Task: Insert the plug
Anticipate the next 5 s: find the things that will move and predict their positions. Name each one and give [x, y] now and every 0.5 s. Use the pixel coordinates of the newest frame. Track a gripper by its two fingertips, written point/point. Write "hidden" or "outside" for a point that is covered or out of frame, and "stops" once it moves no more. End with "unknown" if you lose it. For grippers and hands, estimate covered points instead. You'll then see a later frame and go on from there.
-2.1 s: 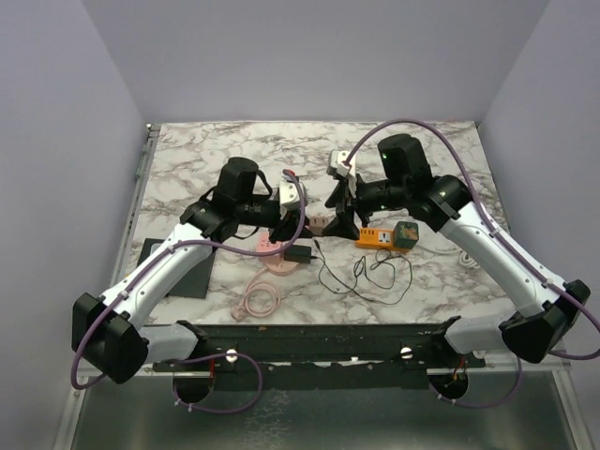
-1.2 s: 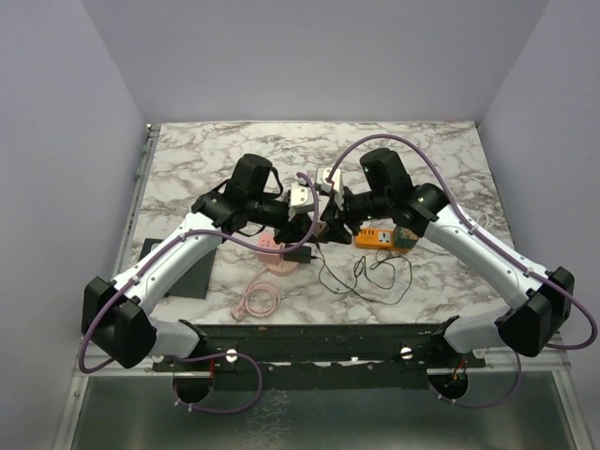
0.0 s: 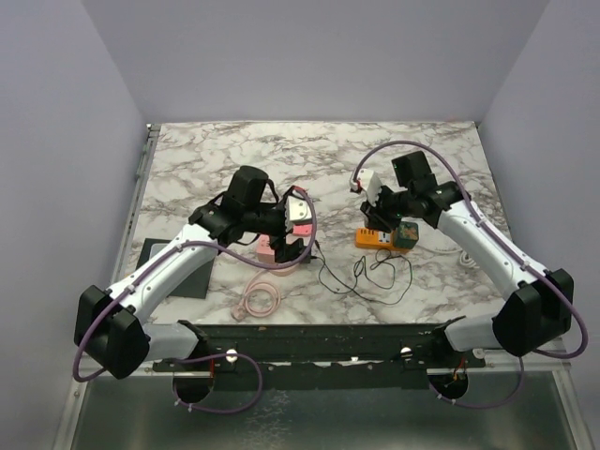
small beige plug: [369, 220] [376, 216] [386, 212] hidden hidden [388, 196] [368, 187] [351, 178] [346, 173] [340, 176] [340, 182]
orange power strip: [383, 239] [383, 239] [383, 239] [383, 239] [378, 241] [370, 239] stops
dark green cube adapter: [406, 234] [406, 234] [406, 234] [406, 234] [399, 240] [390, 239] stops
robot's left gripper: [308, 220]/[311, 254] [322, 213]/[325, 244] [352, 206]/[355, 234] [364, 223]/[361, 250] [362, 230]/[359, 242] [352, 217]/[344, 241] [327, 182]/[330, 217] [339, 156]/[350, 193] [342, 168]/[347, 186] [337, 171]/[341, 188] [338, 178]/[341, 195]
robot's right gripper: [368, 225]/[371, 217] [375, 221]/[378, 214] [388, 205]/[394, 199] [395, 188]/[403, 184] [397, 188]/[405, 183] [386, 194]/[393, 190] [368, 186]/[374, 183] [341, 171]/[345, 169] [340, 176]/[344, 173] [337, 180]/[341, 177] [336, 187]/[342, 183]

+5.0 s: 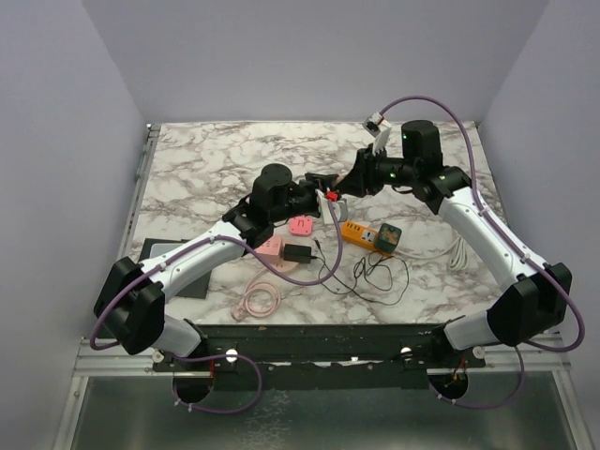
small beige plug: [340, 182] [340, 189] [339, 189] [343, 194] [348, 199] [357, 205] hidden hidden hidden hidden hidden
robot's left gripper: [338, 178]/[341, 195] [337, 183]/[339, 200] [337, 184]/[338, 200] [338, 188]/[339, 205] [335, 180]/[340, 216] [286, 165]/[306, 193] [277, 176]/[298, 201] [274, 189]/[292, 215] stops
robot's right gripper: [336, 187]/[342, 183] [336, 190]/[342, 185] [334, 194]/[339, 191] [334, 195]/[338, 193] [338, 201]/[342, 198] [356, 208]/[360, 202] [358, 229]/[360, 223] [361, 233]/[364, 226] stops

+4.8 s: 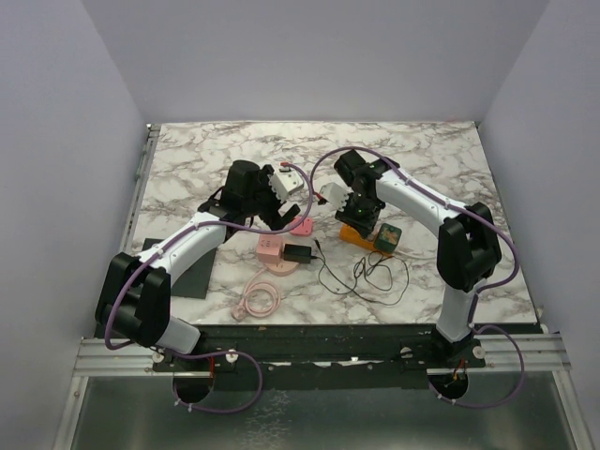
pink cube socket with round base: [276, 254] [276, 254] [276, 254] [276, 254] [276, 254] [276, 254] [276, 254] [276, 254] [277, 256] [287, 262] [298, 249]
black power adapter: [297, 253] [297, 253] [297, 253] [297, 253] [297, 253] [297, 253] [297, 253] [297, 253] [297, 253] [307, 257] [315, 237]
coiled pink cord: [260, 299] [260, 299] [260, 299] [260, 299] [260, 299] [260, 299] [260, 299] [260, 299] [261, 300] [275, 315] [305, 299]
robot's left gripper: [276, 191]/[293, 217] [276, 193]/[293, 219] [276, 193]/[293, 219] [276, 192]/[293, 218] [276, 192]/[294, 218] [276, 193]/[294, 219] [278, 200]/[289, 229] [264, 223]/[265, 253] [266, 239]/[263, 265] [273, 253]/[276, 271] [280, 244]/[291, 259]
robot's right gripper: [364, 235]/[367, 228] [364, 238]/[366, 231] [365, 237]/[367, 230] [366, 237]/[369, 230] [366, 240]/[368, 233] [365, 240]/[368, 233] [357, 240]/[370, 213] [339, 234]/[357, 211] [330, 244]/[334, 240] [351, 247]/[356, 244] [368, 236]/[379, 232]

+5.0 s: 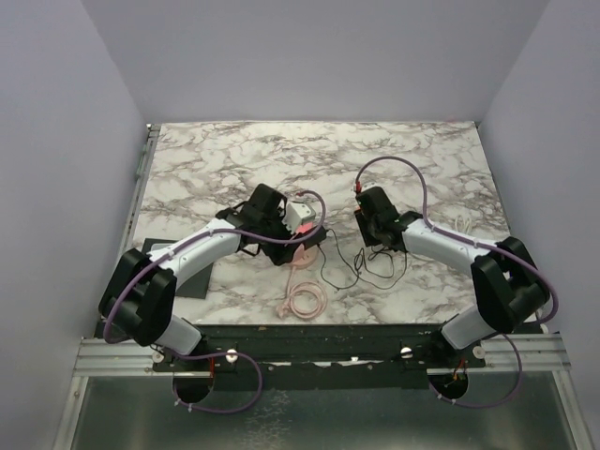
flat pink plug adapter: [303, 226] [303, 226] [303, 226] [303, 226] [303, 226] [304, 225] [308, 216] [316, 178] [323, 176] [327, 172] [331, 186]
pink cube socket with round base: [298, 249] [311, 269] [310, 268] [307, 264] stops
black power adapter: [315, 237] [329, 261] [329, 260] [327, 256] stops
coiled pink cord: [305, 299] [312, 320] [309, 318] [304, 313] stops
thin black cable: [367, 266] [381, 274] stops
robot's left gripper: [280, 244]/[291, 259] [292, 262]/[303, 288] [268, 204]/[283, 229] [290, 209]/[294, 234] [300, 211]/[300, 237] [300, 216]/[299, 233] [305, 210]/[304, 226] [313, 165]/[310, 185] [322, 171]/[316, 193] [325, 165]/[322, 187] [317, 164]/[315, 204]
robot's right gripper: [368, 236]/[379, 232] [340, 220]/[352, 215] [339, 223]/[351, 219] [356, 237]/[368, 233] [358, 242]/[373, 239] [354, 237]/[368, 234] [347, 235]/[363, 232] [337, 203]/[354, 201] [323, 182]/[339, 179] [323, 173]/[330, 172] [329, 182]/[332, 180]

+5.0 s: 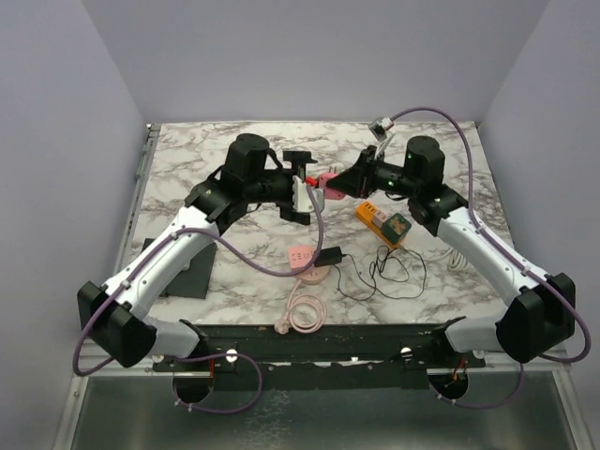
flat pink plug adapter: [331, 186] [330, 196] [334, 198] [342, 196] [343, 201] [341, 204] [346, 183] [346, 154] [346, 141] [348, 138] [349, 135]
robot's left gripper: [318, 163]/[317, 203] [313, 196]/[297, 217] [314, 172]/[305, 195] [318, 180]/[318, 207] [327, 199]/[325, 215] [331, 204]/[331, 207] [335, 193]/[335, 194] [334, 151]/[334, 153] [335, 143]/[335, 145] [338, 145]/[338, 147] [340, 145]/[340, 147]
robot's right gripper: [329, 181]/[331, 180] [325, 197]/[326, 195] [327, 192]/[328, 191] [341, 192]/[342, 188] [339, 200]/[339, 195] [334, 204]/[334, 199] [333, 204]/[340, 176] [338, 170]/[341, 151] [342, 165]/[343, 140] [342, 151]/[340, 133] [340, 146]/[339, 132]

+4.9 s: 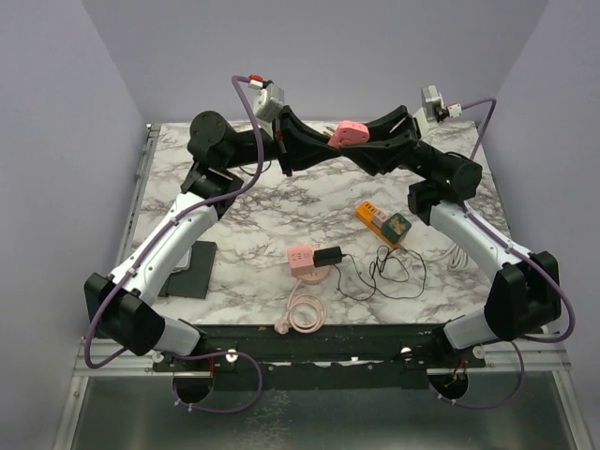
flat pink plug adapter: [349, 135] [350, 137] [343, 137] [359, 168] [370, 199] [369, 209] [368, 212] [364, 214] [364, 208] [361, 208] [338, 209]
pink cube socket with round base: [307, 264] [307, 264] [307, 264] [307, 264] [307, 264] [307, 264] [311, 260] hidden [300, 246] [296, 254] [295, 257]
black power adapter: [327, 256] [327, 256] [327, 256] [327, 256] [327, 256] [329, 258] [331, 247] [308, 237] hidden hidden [292, 231]
coiled pink cord: [304, 313] [304, 313] [304, 313] [304, 313] [304, 313] [304, 313] [313, 312] [315, 308] [339, 280] [344, 275] [343, 276]
thin black cable: [382, 274] [382, 274] [382, 274] [382, 274] [382, 274] [382, 274] [382, 270] [373, 265] [376, 254] stops
robot's left gripper: [339, 144]/[340, 146] [340, 146]/[341, 148] [338, 139]/[342, 153] [317, 182]/[322, 216] [304, 238]/[282, 264] [318, 249]/[289, 268] [312, 254]/[300, 263] [292, 251]/[283, 268] [297, 235]/[299, 253] [290, 245]/[296, 276] [286, 205]/[300, 237]
robot's right gripper: [340, 147]/[339, 133] [338, 143]/[337, 131] [330, 138]/[330, 133] [348, 163]/[350, 161] [360, 198]/[363, 197] [357, 208]/[361, 207] [357, 213]/[360, 211] [353, 215]/[356, 214] [352, 208]/[355, 206] [350, 211]/[353, 209] [341, 211]/[342, 207]

